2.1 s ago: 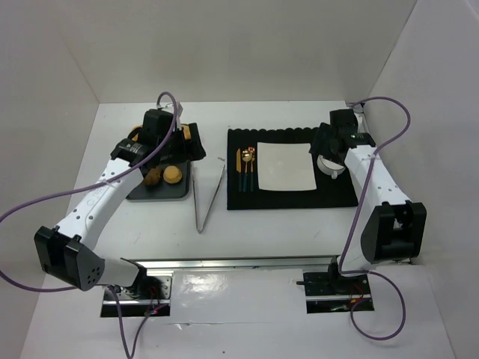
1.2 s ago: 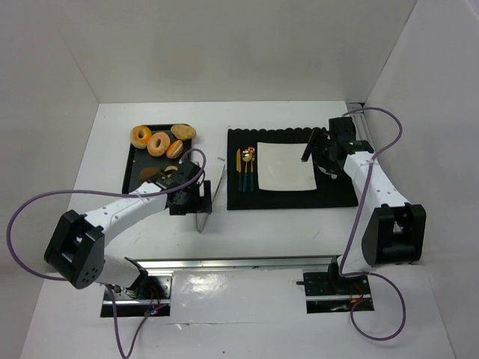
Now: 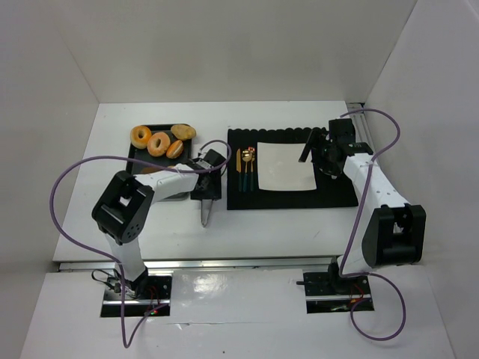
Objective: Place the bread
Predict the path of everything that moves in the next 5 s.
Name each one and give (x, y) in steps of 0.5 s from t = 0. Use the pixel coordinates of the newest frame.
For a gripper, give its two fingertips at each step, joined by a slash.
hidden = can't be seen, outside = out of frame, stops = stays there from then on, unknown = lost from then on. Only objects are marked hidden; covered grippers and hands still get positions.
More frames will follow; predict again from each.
metal tongs: (206, 191) (196, 166) (182, 134) (185, 135) (189, 135) (190, 136) (204, 130) (243, 141) (284, 166) (285, 169) (226, 144)
oblong bread roll: (183, 132) (183, 132) (183, 132) hidden hidden hidden hidden hidden (296, 153) (307, 166) (307, 166)
robot's left gripper: (201, 198)/(215, 198) (200, 163)/(205, 162) (175, 137)/(187, 135) (175, 138)/(189, 136) (186, 139)/(200, 138) (188, 142)/(196, 141) (184, 132)/(188, 132) (248, 143)/(251, 144) (285, 176)/(288, 177) (280, 176)/(296, 180) (211, 141)/(225, 141)
robot's right gripper: (300, 160)/(322, 170) (300, 160)/(322, 171) (299, 160)/(321, 170) (299, 160)/(321, 170) (299, 160)/(321, 170) (300, 160)/(322, 170) (300, 160)/(322, 170) (321, 137)/(345, 151) (341, 129)/(366, 146) (338, 131)/(363, 147) (333, 131)/(357, 147)

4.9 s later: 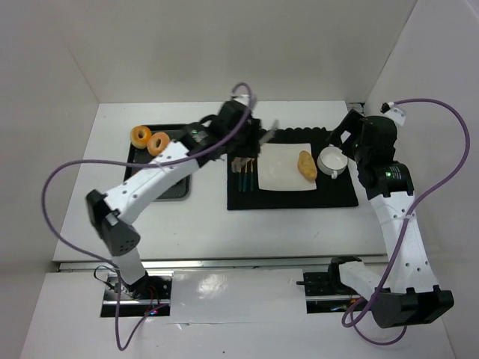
metal tongs: (254, 146) (170, 142) (166, 144) (165, 143) (164, 141) (159, 132) (193, 134) (262, 156) (277, 161) (234, 149) (143, 135)
pale bagel: (159, 144) (159, 144) hidden (159, 144) (159, 144) hidden hidden (270, 147) (285, 159) stops
robot's left gripper: (245, 148)/(260, 150) (161, 149)/(177, 145) (158, 153)/(175, 149) (160, 150)/(173, 146) (163, 150)/(170, 148) (157, 142)/(164, 140) (190, 138)/(197, 137) (259, 159)/(266, 160) (267, 164)/(281, 166) (241, 146)/(251, 147) (137, 143)/(147, 136)
robot's right gripper: (334, 131)/(359, 147) (325, 133)/(350, 147) (320, 136)/(344, 149) (318, 136)/(342, 150) (316, 139)/(339, 152) (315, 139)/(339, 152) (317, 138)/(341, 151) (342, 130)/(368, 146) (342, 130)/(368, 147) (339, 131)/(364, 147) (323, 133)/(348, 146)

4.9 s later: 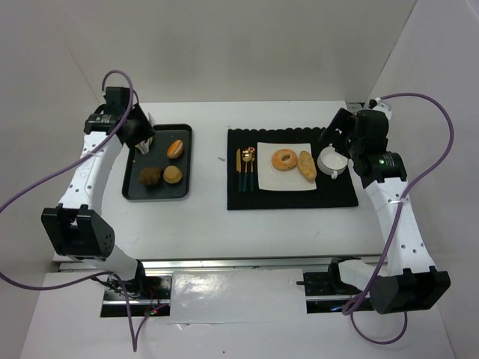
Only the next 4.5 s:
metal tongs: (144, 134) (134, 144) (134, 148) (129, 142) (191, 140) (249, 179) (252, 177) (227, 164) (204, 176) (205, 195)
golden orange bagel: hidden (141, 136) (141, 136) (133, 125) (217, 119) (287, 172) stops
robot's left gripper: (142, 140)/(153, 134) (127, 156)/(136, 146) (133, 158)/(141, 150) (132, 149)/(134, 146) (187, 142)/(190, 141) (246, 182)/(248, 184) (246, 178)/(256, 183) (221, 168)/(227, 170) (193, 186)/(210, 187) (193, 186)/(216, 187)

